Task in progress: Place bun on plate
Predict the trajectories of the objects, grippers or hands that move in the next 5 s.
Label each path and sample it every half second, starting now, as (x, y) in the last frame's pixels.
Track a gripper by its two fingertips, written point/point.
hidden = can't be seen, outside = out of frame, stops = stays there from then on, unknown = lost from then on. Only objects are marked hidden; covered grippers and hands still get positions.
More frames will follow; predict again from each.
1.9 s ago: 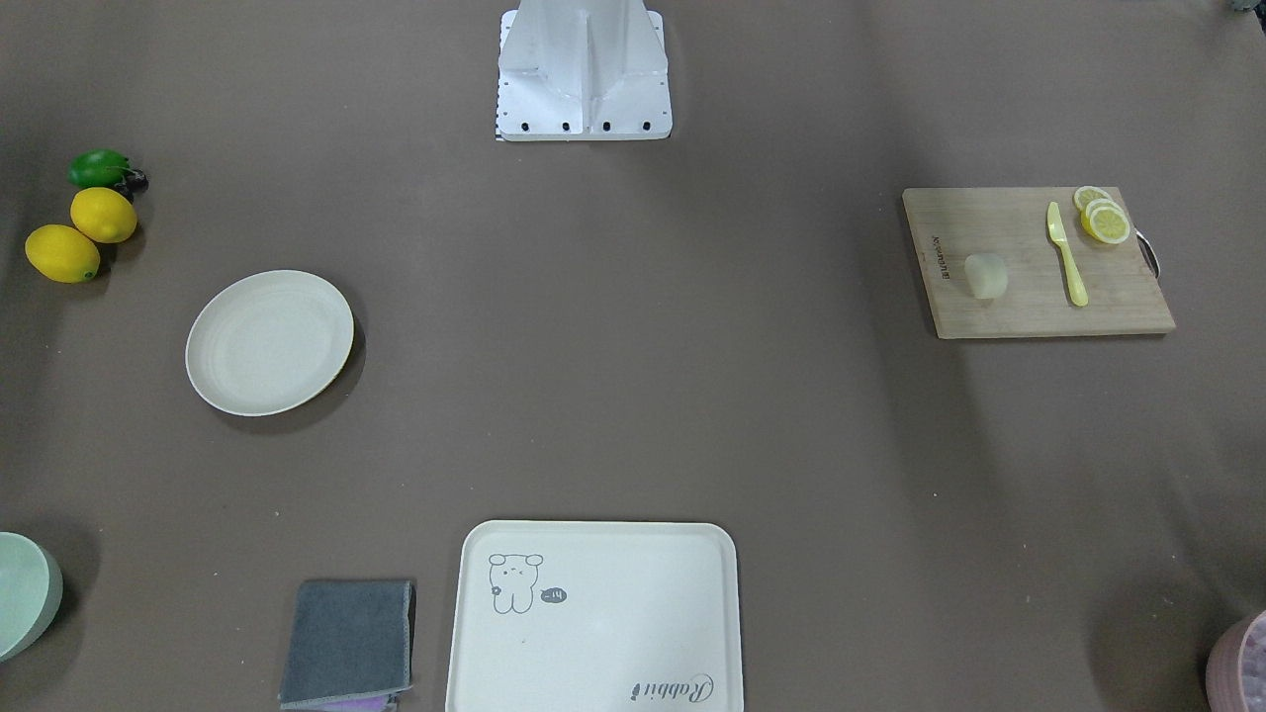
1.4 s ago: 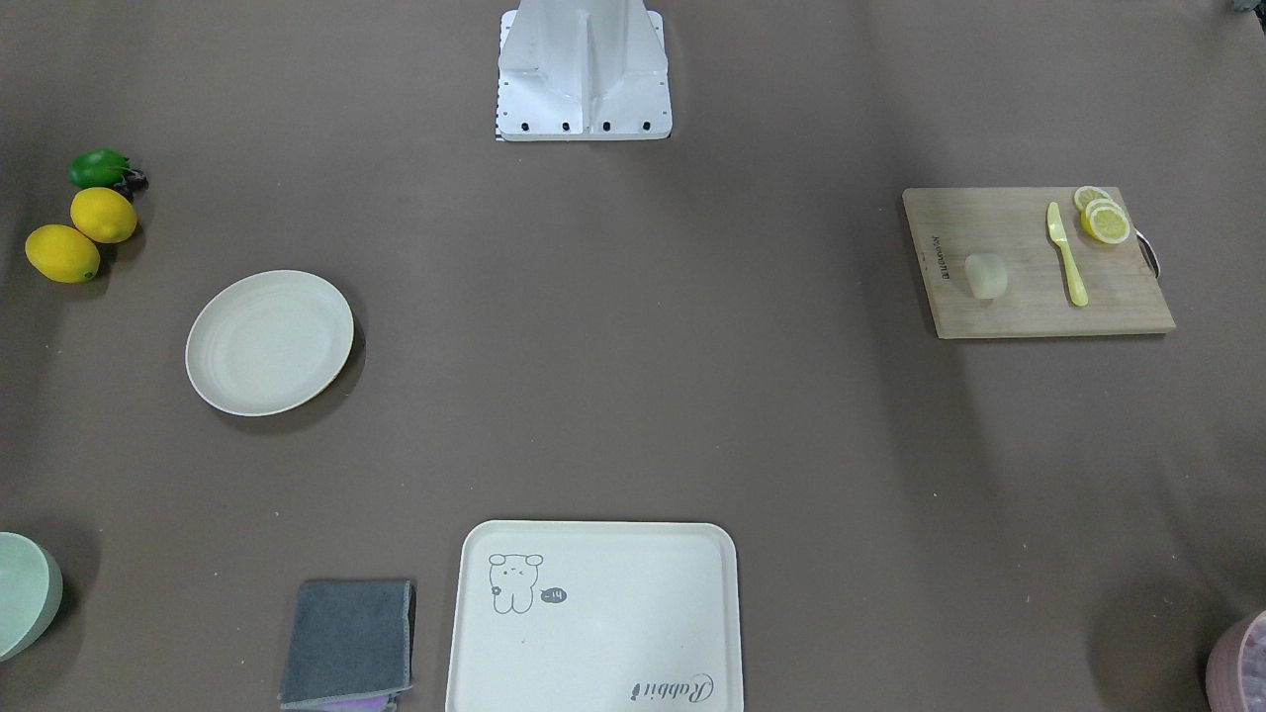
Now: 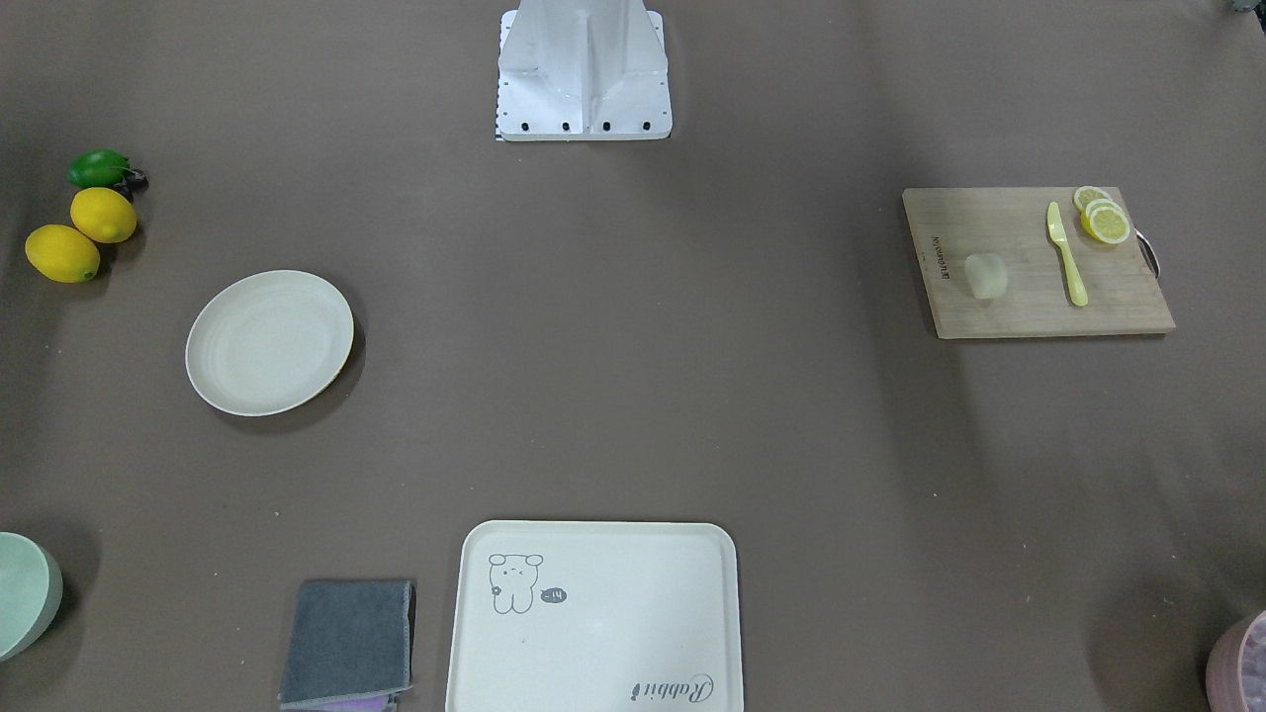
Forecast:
round cream plate: (269, 342) (269, 342) (269, 342) (269, 342) (269, 342) (269, 342) (269, 342) (269, 342) (324, 343) (414, 345) (510, 330)
robot's left gripper: outside outside outside outside/(1263, 284) outside/(1237, 282) outside/(1236, 284) outside/(1236, 283) outside/(1235, 283) outside/(1236, 285) outside/(1230, 290) (1189, 309)/(1125, 309)
robot's right gripper: outside outside outside outside (7, 308)/outside (154, 333)/(87, 356) (203, 342)/(143, 363) (224, 350)/(183, 365) (213, 359)/(210, 360) (317, 357)/(314, 358) (470, 323)/(467, 323)

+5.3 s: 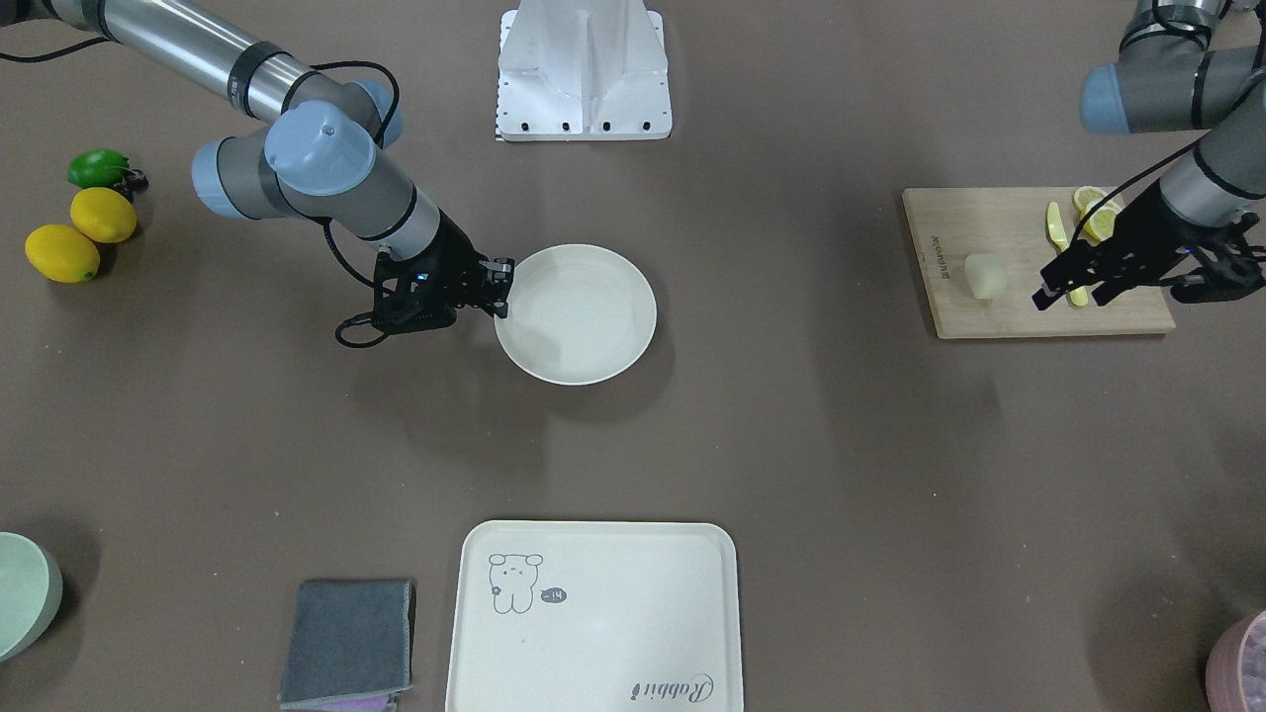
pale steamed bun: (985, 275) (985, 275) (985, 275) (980, 277) (944, 287) (823, 310) (698, 304) (621, 301) (606, 303) (592, 304) (588, 305)
robot's left gripper: (1104, 306)/(1046, 309) (1045, 284)/(993, 286) (1018, 279)/(971, 280) (999, 284)/(977, 285) (958, 296)/(949, 296) (829, 318)/(817, 319) (684, 307)/(670, 308) (615, 306)/(601, 307) (599, 306)/(579, 308) (603, 305)/(574, 308) (612, 303)/(564, 307)
robot's right gripper: (505, 314)/(502, 314) (511, 313)/(508, 314) (525, 309)/(500, 312) (541, 298)/(480, 308) (518, 304)/(456, 314) (422, 332)/(360, 340) (315, 354)/(251, 363) (185, 360)/(115, 373) (148, 356)/(76, 370) stops

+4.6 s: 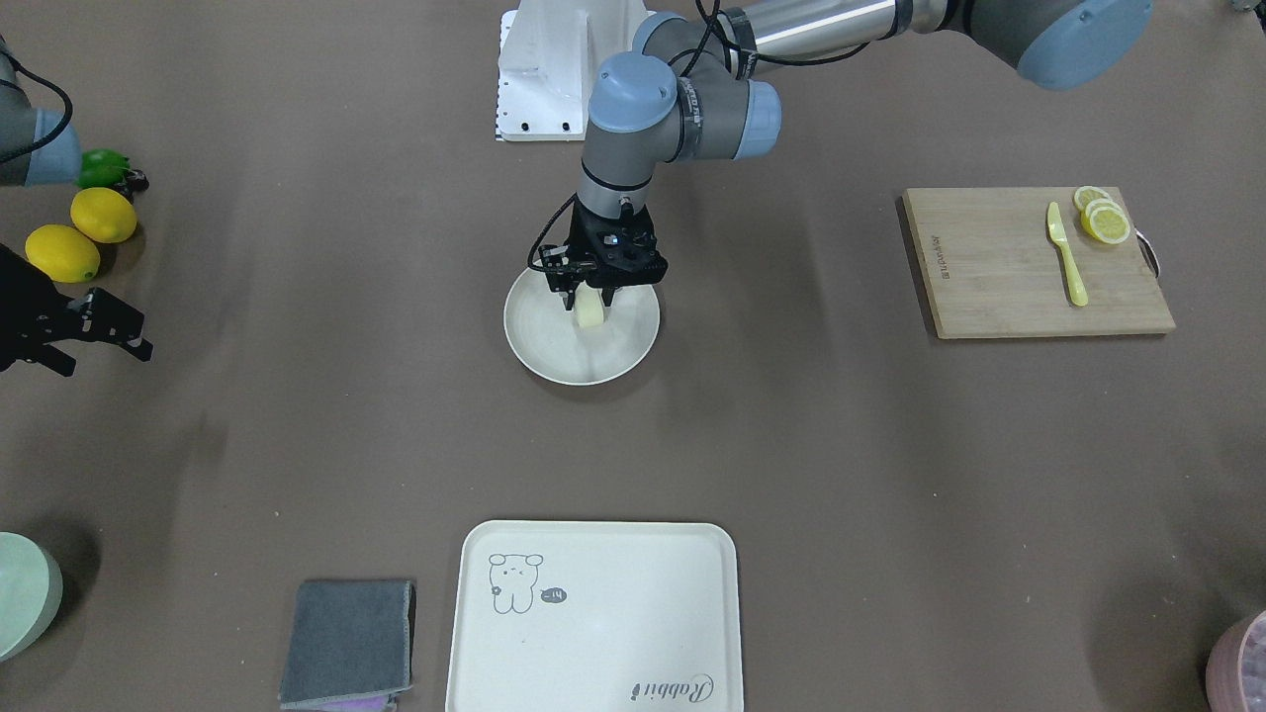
robot's left gripper: (605, 305)/(572, 308) (615, 303)/(562, 307) (720, 311)/(649, 312) (1000, 320)/(922, 310) outside/(1264, 301) outside outside outside outside outside outside
robot's right gripper: (148, 355)/(77, 369) (140, 353)/(69, 367) (82, 350)/(7, 366) outside outside outside outside outside stops

